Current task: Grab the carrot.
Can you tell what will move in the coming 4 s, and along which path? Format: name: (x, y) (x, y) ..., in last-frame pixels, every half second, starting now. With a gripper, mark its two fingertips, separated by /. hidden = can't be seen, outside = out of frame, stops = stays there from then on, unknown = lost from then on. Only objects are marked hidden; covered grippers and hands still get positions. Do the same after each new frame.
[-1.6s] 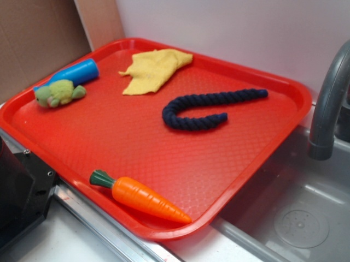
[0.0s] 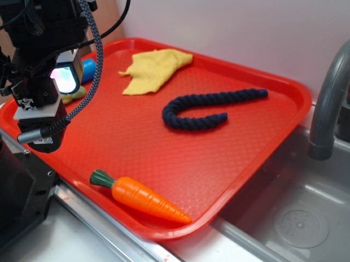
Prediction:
orange toy carrot: (142, 198) (148, 193) (154, 189) (151, 185) (148, 184) (144, 188) (141, 193) (70, 94) (28, 34)
black robot gripper: (48, 148)/(69, 92) (96, 183)/(112, 131) (144, 218)/(155, 170) (140, 215)/(152, 171) (138, 214)/(149, 174) (139, 216)/(149, 179) (141, 218)/(148, 183) (77, 111)/(76, 85) (38, 46)/(33, 26)

